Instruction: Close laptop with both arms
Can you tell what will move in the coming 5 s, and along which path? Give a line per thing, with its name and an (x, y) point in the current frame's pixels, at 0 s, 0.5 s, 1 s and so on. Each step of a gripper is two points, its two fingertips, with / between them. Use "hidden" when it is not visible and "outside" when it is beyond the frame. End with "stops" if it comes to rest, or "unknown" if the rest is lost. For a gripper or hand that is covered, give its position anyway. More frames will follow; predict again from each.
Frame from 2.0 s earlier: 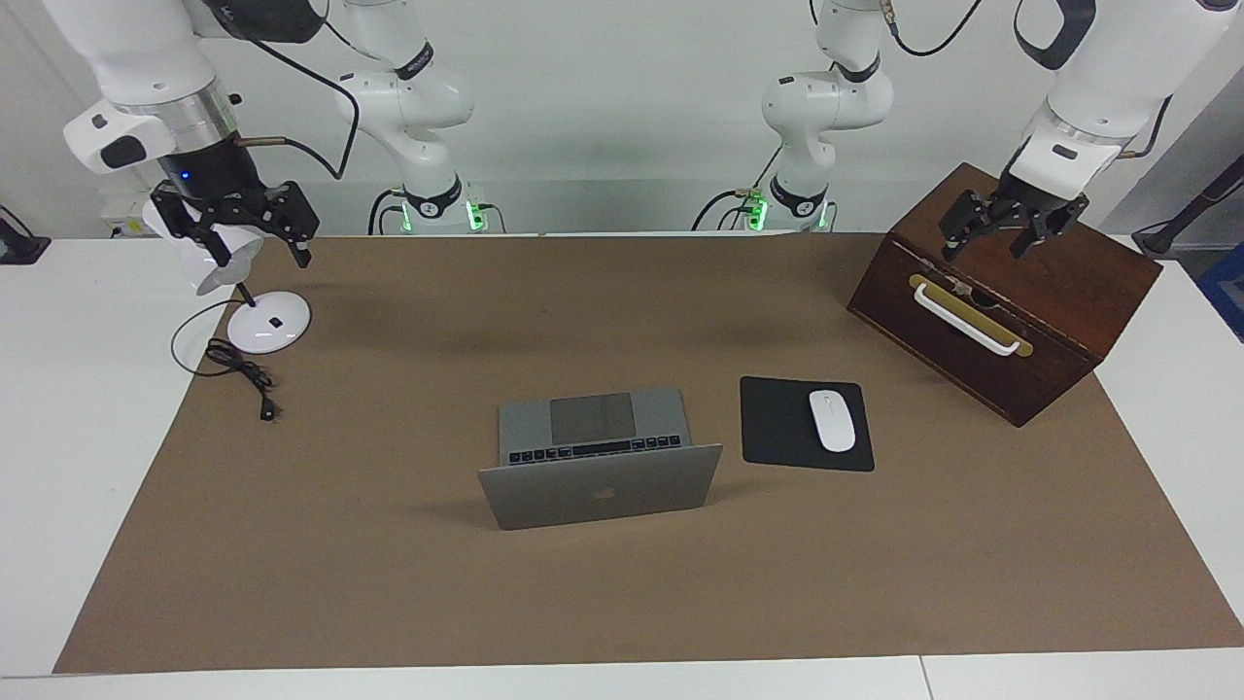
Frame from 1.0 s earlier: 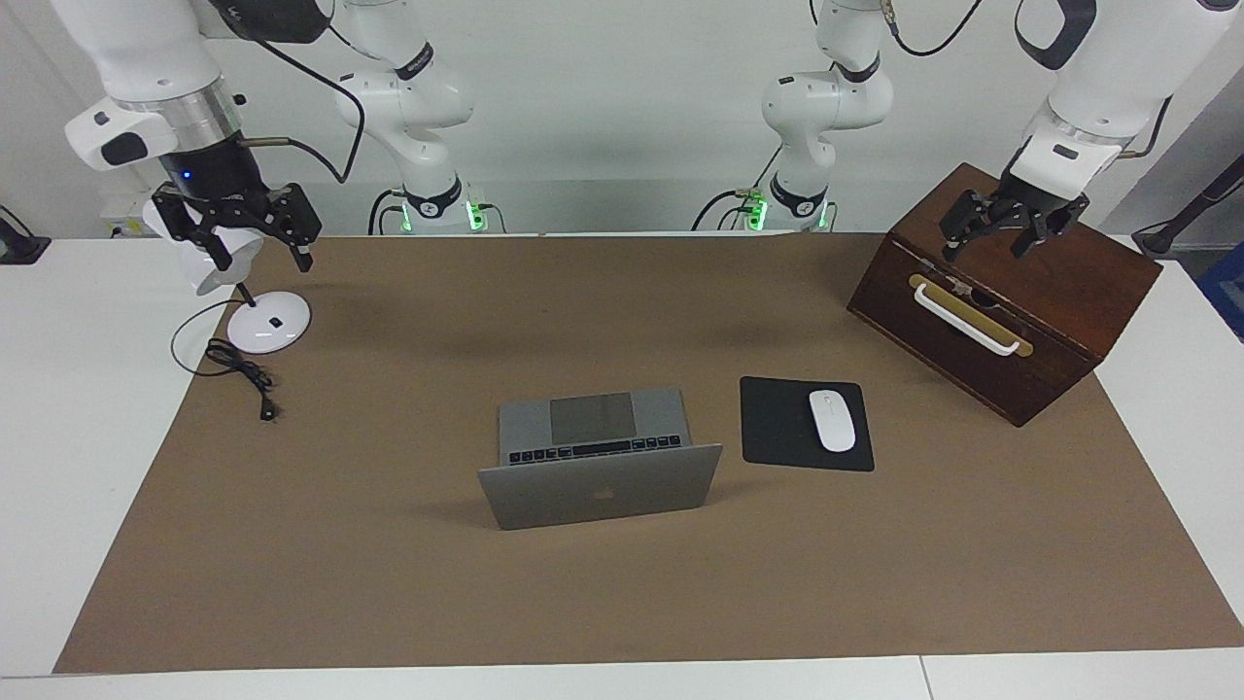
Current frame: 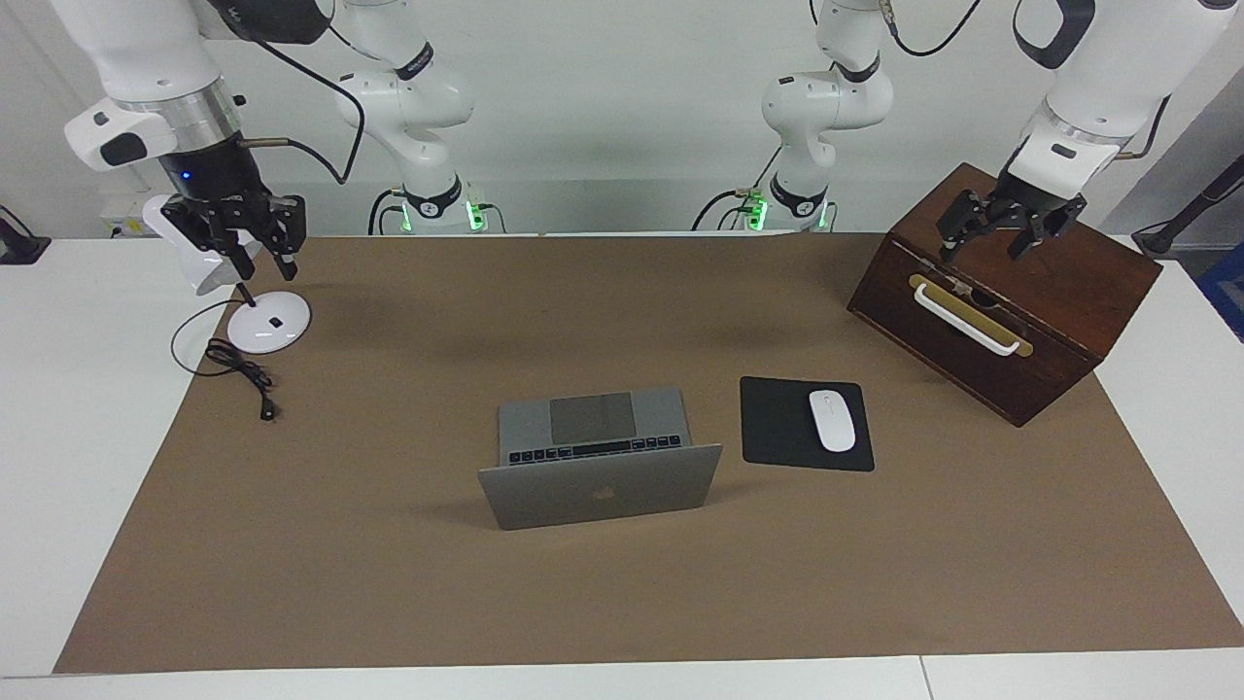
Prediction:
robot's left gripper: (952, 256)/(1015, 253) (966, 267)/(994, 265) (980, 275)/(980, 275) (915, 319)/(915, 319) (834, 348)/(834, 348) (766, 372)/(766, 372) (719, 388)/(720, 388) (694, 407)/(694, 407) (682, 414)/(682, 414) stops
robot's right gripper: (249, 275)/(289, 276) (249, 275)/(289, 276) (302, 298)/(303, 298) (349, 380)/(350, 380) (382, 451)/(383, 451) (458, 489)/(458, 489) (500, 481)/(500, 481) (527, 480)/(528, 481) (534, 471)/(534, 472) (538, 473)/(538, 473) (553, 473)/(554, 473)

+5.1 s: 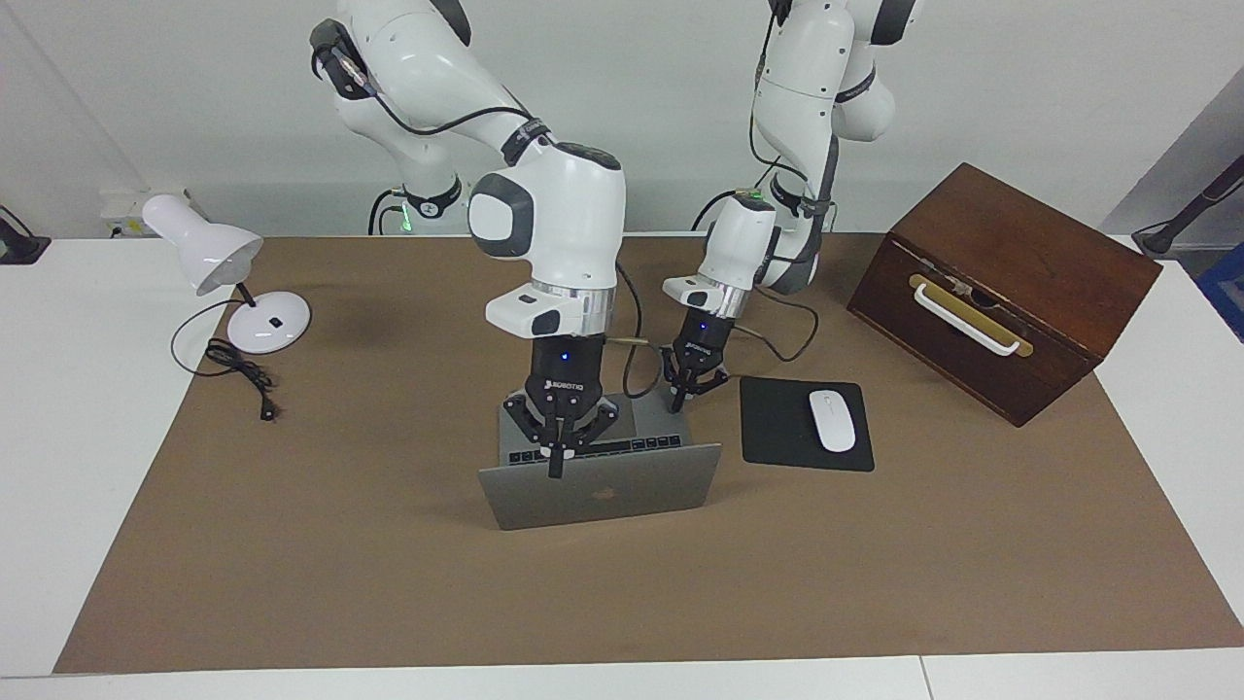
robot's right gripper: (553, 475)/(554, 475) (548, 493)/(548, 493) (546, 515)/(546, 515) (560, 520)/(560, 520) (570, 505)/(571, 506) (580, 491)/(581, 491) (594, 469)/(595, 469) (600, 446)/(601, 446) (590, 430)/(590, 430) (599, 422)/(600, 422) (606, 424)/(606, 424)

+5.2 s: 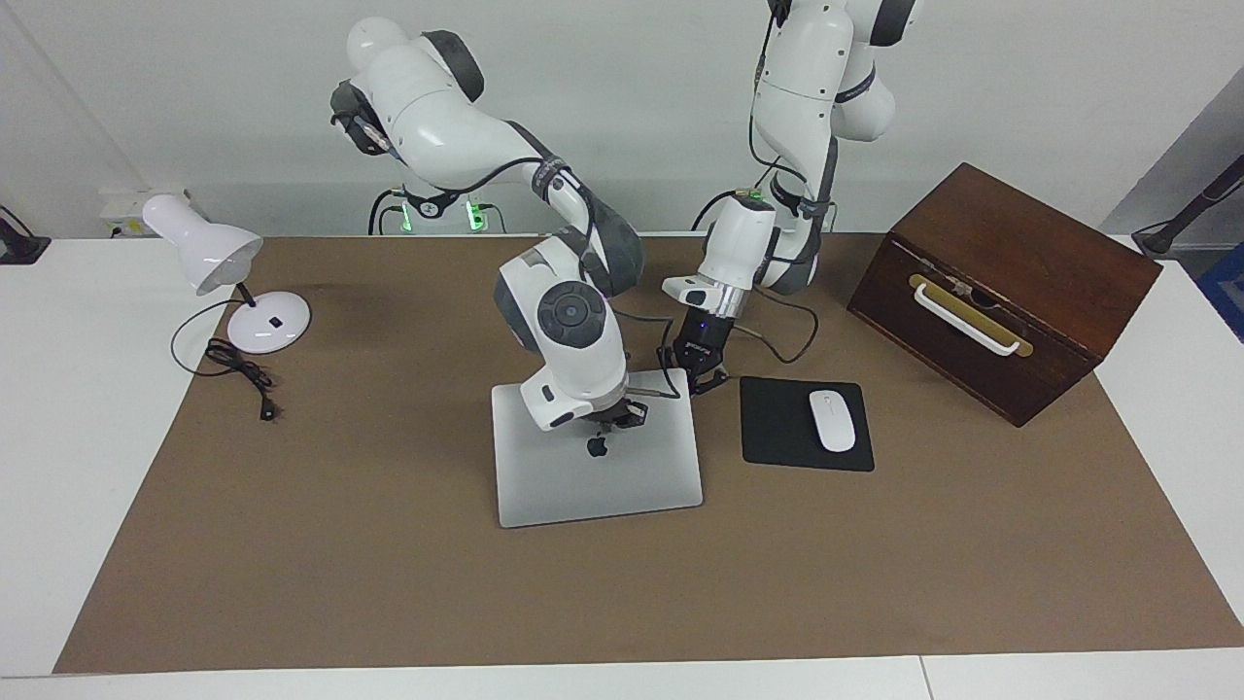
robot's left gripper: (678, 412)/(678, 413) (678, 412)/(678, 413) (678, 412)/(678, 413) (678, 412)/(678, 413) (678, 412)/(678, 413) (678, 412)/(678, 412) (680, 411)/(681, 411) (691, 399)/(692, 399) (706, 361)/(707, 361) (757, 327)/(757, 327) (849, 307)/(850, 308)
robot's right gripper: (608, 428)/(608, 428) (610, 432)/(611, 432) (611, 433)/(611, 433) (602, 419)/(602, 419) (584, 409)/(584, 409) (516, 387)/(516, 387) (429, 352)/(430, 352) (341, 312)/(342, 312) (258, 293)/(276, 292) (194, 302)/(272, 303) (203, 282)/(279, 282)

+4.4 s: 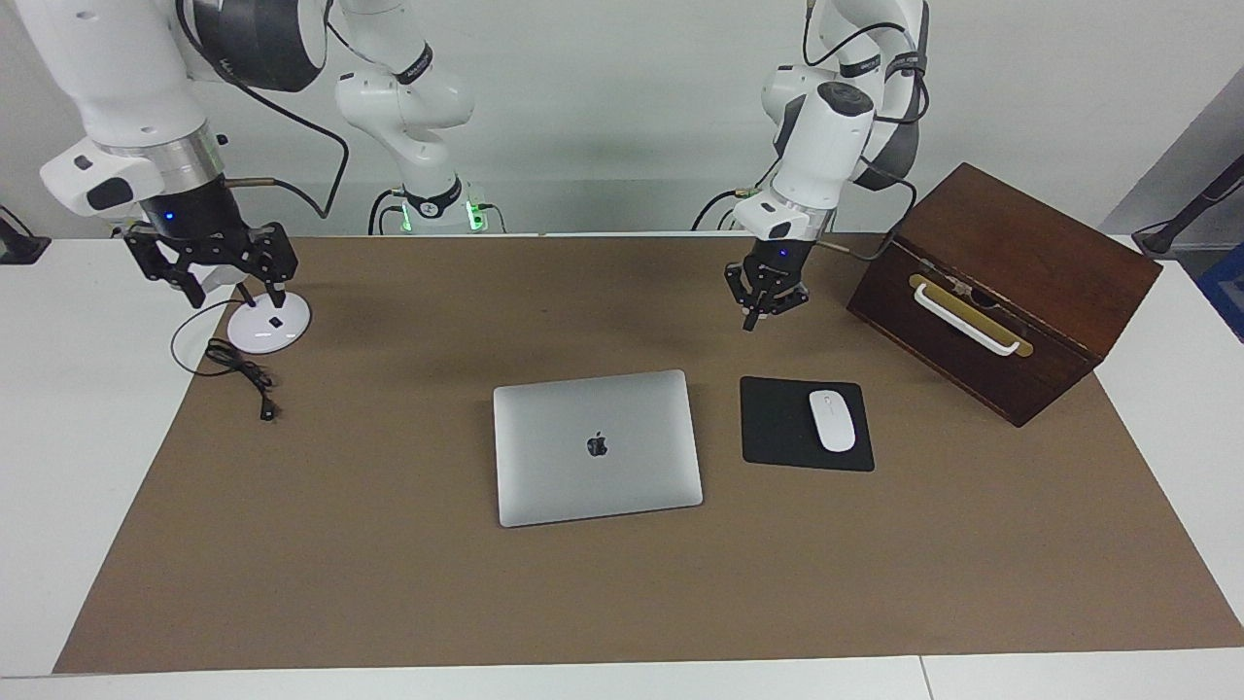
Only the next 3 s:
robot's left gripper: (750, 329)/(750, 329) (833, 313)/(834, 313) (942, 272)/(958, 274) (962, 268)/(1027, 271) (955, 273)/(1020, 272) (973, 264)/(1040, 260) (968, 260)/(1033, 257)
robot's right gripper: (204, 303)/(276, 303) (200, 284)/(278, 284) (203, 270)/(281, 270) stops

